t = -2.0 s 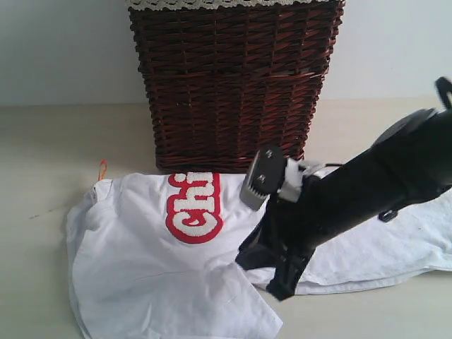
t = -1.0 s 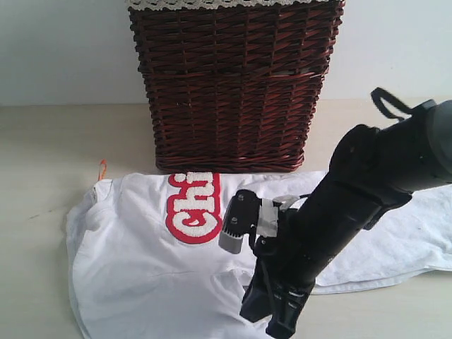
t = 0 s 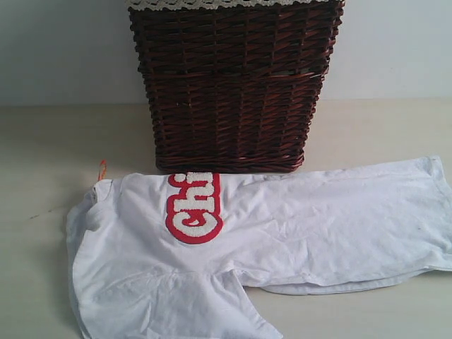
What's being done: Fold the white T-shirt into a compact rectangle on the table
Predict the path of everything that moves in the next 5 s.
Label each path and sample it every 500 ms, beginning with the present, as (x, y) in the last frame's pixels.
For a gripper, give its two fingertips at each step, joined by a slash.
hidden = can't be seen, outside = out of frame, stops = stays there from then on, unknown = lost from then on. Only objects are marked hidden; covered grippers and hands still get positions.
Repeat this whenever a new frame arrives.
robot's left gripper: outside outside outside outside outside outside outside outside outside outside (8, 240)/(10, 241)

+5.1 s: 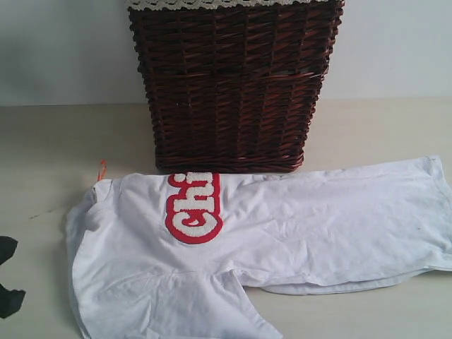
white T-shirt with red lettering: (244, 240) (244, 240) (244, 240) (244, 240) (243, 240) (231, 237) (222, 237) stops
robot's left gripper: (9, 246)/(12, 247) (59, 220)/(60, 223) (129, 248)/(129, 249) (116, 224)/(116, 225) (109, 242)/(109, 243) (82, 231)/(83, 232) (60, 211)/(60, 211) outside (76, 196)/(77, 196) outside outside

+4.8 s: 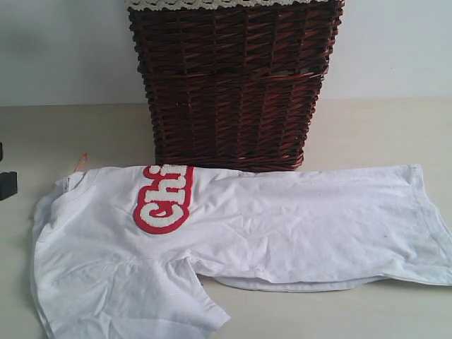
robot's left gripper: outside outside (2, 174)/(3, 174) (46, 245)/(47, 246) outside outside outside outside outside (87, 261)/(88, 262) (101, 199)/(101, 200)

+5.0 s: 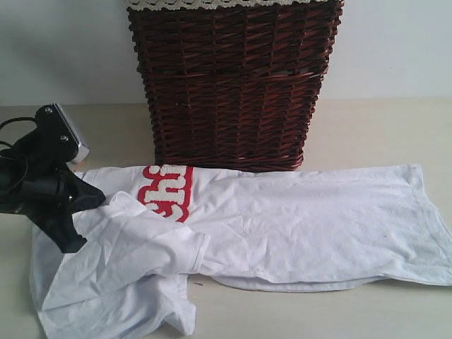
white T-shirt with red lettering: (224, 234) (224, 234) (224, 234) (224, 234) (224, 234) (224, 234) (224, 234) (224, 234) (224, 234) (225, 234) (232, 230)
robot's left gripper: (101, 199)/(101, 200) (87, 159)/(87, 160) (92, 173)/(107, 190) (100, 186)/(97, 220) (50, 336)/outside (81, 329)/outside outside outside (92, 335)/outside (95, 338)/outside (101, 262)/(101, 267)

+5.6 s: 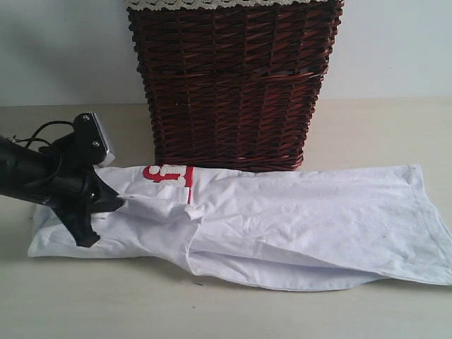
white T-shirt with red lettering: (242, 224) (243, 222) (243, 220) (243, 220) (243, 220) (242, 223) (239, 235) (236, 236) (236, 236) (236, 236) (229, 235)
robot's left gripper: (118, 200)/(119, 204) (113, 182)/(127, 200) (144, 230)/(144, 242) (149, 201)/(149, 201) (146, 162)/(146, 163) (127, 229)/(127, 229) (108, 266)/(108, 267) (78, 193)/(80, 199) (9, 222)/(55, 231) (7, 234)/(55, 247) (24, 241)/(48, 247)

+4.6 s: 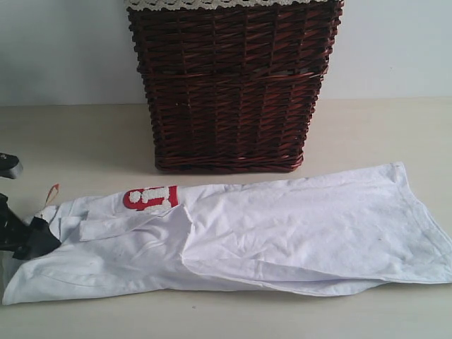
white T-shirt with red lettering: (236, 236) (227, 235) (231, 238) (233, 239) (235, 240) (235, 241) (235, 242) (235, 242) (220, 241) (211, 241) (213, 240)
robot's left gripper: (10, 238)/(57, 251) (34, 244)/(43, 246) (45, 250)/(51, 251) (40, 253)/(68, 258) (36, 253)/(66, 254) (35, 257)/(62, 250) (35, 255)/(63, 251) (45, 253)/(53, 253) (23, 248)/(28, 249) (27, 243)/(34, 246) (32, 257)/(45, 260)

